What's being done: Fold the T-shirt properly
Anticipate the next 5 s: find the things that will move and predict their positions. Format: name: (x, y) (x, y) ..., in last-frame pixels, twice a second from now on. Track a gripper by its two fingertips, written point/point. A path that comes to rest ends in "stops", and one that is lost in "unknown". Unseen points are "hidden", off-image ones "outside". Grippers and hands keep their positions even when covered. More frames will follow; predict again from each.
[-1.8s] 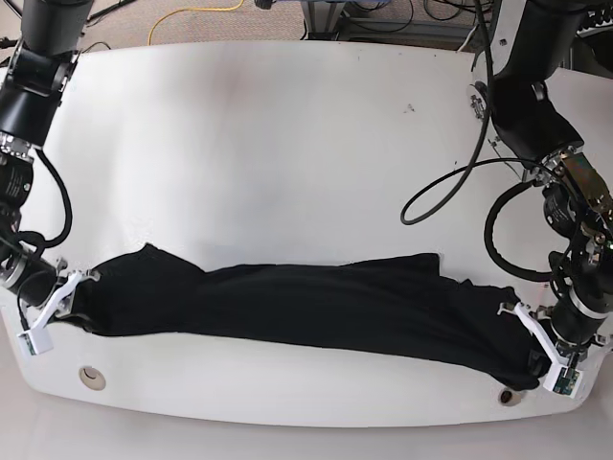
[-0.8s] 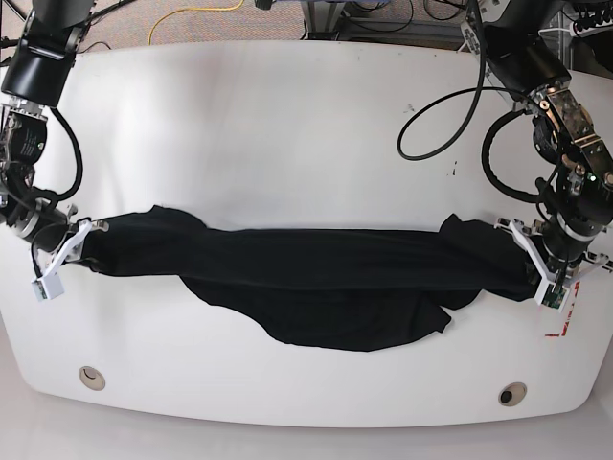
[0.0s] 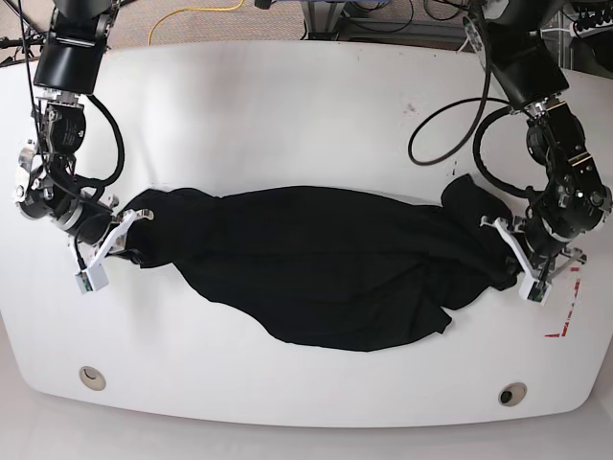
robot's left gripper: (509, 274)/(508, 273) (513, 250)/(512, 249) (508, 229)/(507, 229) (496, 271)/(495, 270) (514, 268)/(494, 262) (512, 265)/(489, 257) (512, 265)/(503, 262) (526, 264)/(497, 254) (519, 269)/(489, 259) (499, 283)/(471, 276) (459, 287)/(429, 287)
robot's right gripper: (152, 261)/(151, 262) (151, 237)/(151, 237) (152, 217)/(152, 218) (137, 243)/(136, 243) (132, 244)/(131, 244) (137, 230)/(136, 230) (138, 234)/(137, 234) stops

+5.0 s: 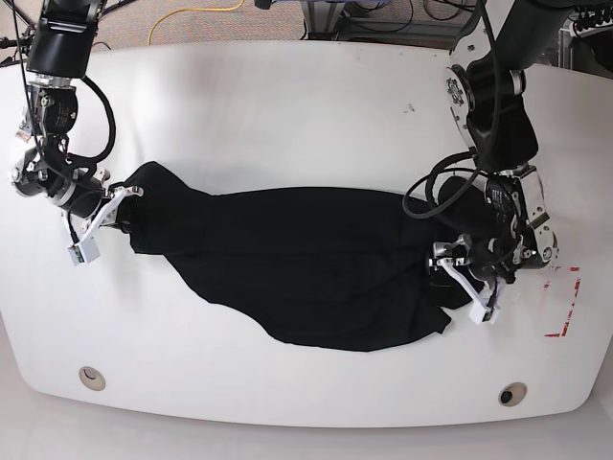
black T-shirt: (323, 256) (323, 256) (323, 256) (317, 253) (316, 254) (317, 255) (325, 259) (331, 260) (338, 258) (344, 253) (345, 246)
robot's left gripper: (459, 287)/(429, 287) (448, 290)/(415, 289) (440, 284)/(406, 280) (425, 279)/(423, 279) (428, 282)/(427, 282) (446, 298)/(445, 298) (476, 307)/(475, 306) (493, 305)/(492, 305) (510, 307)/(509, 307) (516, 306)/(515, 305) (499, 253)/(498, 252)
robot's right gripper: (142, 234)/(141, 234) (142, 233)/(142, 233) (142, 232)/(142, 232) (143, 231)/(143, 231) (143, 232)/(143, 232) (144, 232)/(144, 232) (144, 232)/(143, 232) (143, 236)/(143, 236) (149, 223)/(148, 223) (154, 206)/(154, 206) (158, 203)/(157, 203)

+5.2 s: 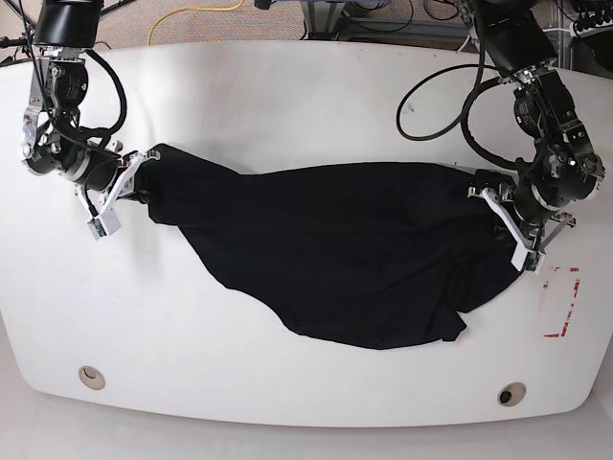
black T-shirt: (345, 242) (346, 245) (359, 234) (372, 223) (383, 212) (382, 205) (381, 199) stops
robot's left gripper: (494, 245)/(493, 245) (504, 278)/(503, 278) (500, 240)/(499, 240) (523, 205)/(522, 204) (535, 162)/(534, 161) (539, 149)/(517, 140) (562, 131)/(535, 119) (567, 131)/(538, 117) (571, 148)/(540, 133) (571, 153)/(541, 139) (571, 156)/(541, 141)
robot's right gripper: (158, 202)/(158, 202) (156, 201)/(156, 201) (157, 199)/(156, 199) (158, 195)/(158, 195) (161, 187)/(161, 187) (163, 180)/(156, 182) (169, 141)/(133, 153) (154, 149)/(111, 162) (167, 188)/(122, 199) (178, 226)/(133, 235) (201, 269)/(159, 273)

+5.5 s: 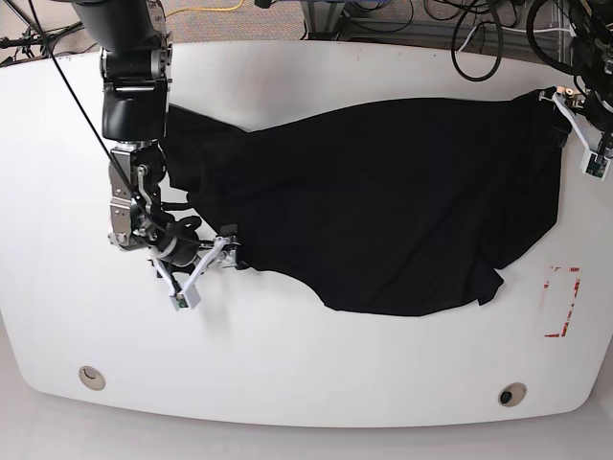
robot's left gripper: (593, 165)/(561, 153) (595, 168)/(563, 156) (597, 171)/(565, 159) (599, 170)/(567, 159) (606, 167)/(574, 157) (609, 168)/(577, 158) (608, 169)/(577, 159) (608, 164)/(577, 154) (606, 161)/(575, 152) (607, 164)/(577, 156) (592, 141)/(569, 135)
robot's right gripper: (245, 272)/(205, 276) (271, 267)/(232, 275) (277, 268)/(238, 274) (293, 264)/(255, 270) (307, 262)/(268, 268) (286, 261)/(281, 262) (277, 262)/(276, 262) (281, 263)/(272, 264) (276, 262)/(273, 262) (260, 290)/(258, 291) (271, 282)/(269, 282)

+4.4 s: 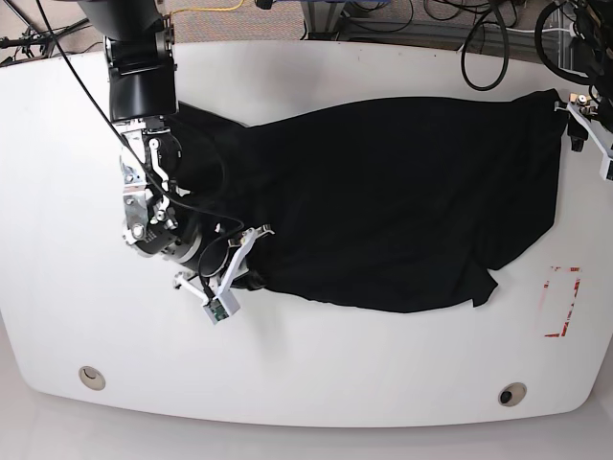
robot's left gripper: (608, 166)/(577, 157) (592, 146)/(570, 140) (591, 138)/(563, 130) (535, 142)/(503, 122) (509, 129)/(478, 109) (543, 122)/(514, 111) (542, 136)/(509, 125) (533, 174)/(499, 162) (520, 142)/(490, 126) (541, 136)/(510, 119) (516, 125)/(514, 124)
robot's right gripper: (264, 285)/(261, 286) (269, 288)/(266, 289) (280, 266)/(263, 268) (264, 266)/(262, 267) (264, 289)/(262, 289) (280, 277)/(271, 279) (268, 273)/(264, 274) (267, 278)/(264, 279) (267, 275)/(257, 277) (253, 279)/(247, 280) (254, 275)/(250, 275)

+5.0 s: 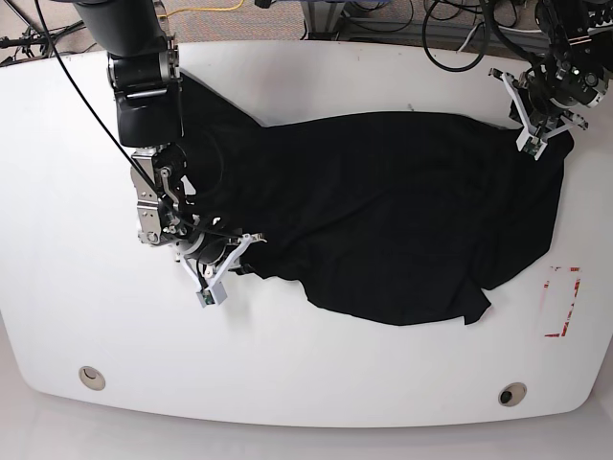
black T-shirt: (379, 206) (381, 207) (382, 210) (379, 211) (379, 211) (379, 211) (377, 214) (371, 220) stops
robot's left gripper: (516, 125)/(514, 124) (507, 144)/(501, 142) (510, 165)/(491, 158) (559, 163)/(541, 158) (570, 153)/(550, 149) (583, 144)/(564, 140) (607, 154)/(588, 151) outside/(595, 157) outside/(603, 176) (604, 172)/(583, 173) (602, 166)/(581, 166)
robot's right gripper: (254, 275)/(250, 275) (273, 265)/(269, 266) (309, 280)/(300, 283) (220, 314)/(200, 315) (251, 248)/(213, 252) (275, 225)/(231, 226) (262, 233)/(221, 232) (253, 245)/(217, 242) (252, 242)/(219, 239) (257, 235)/(220, 235) (256, 226)/(220, 227)

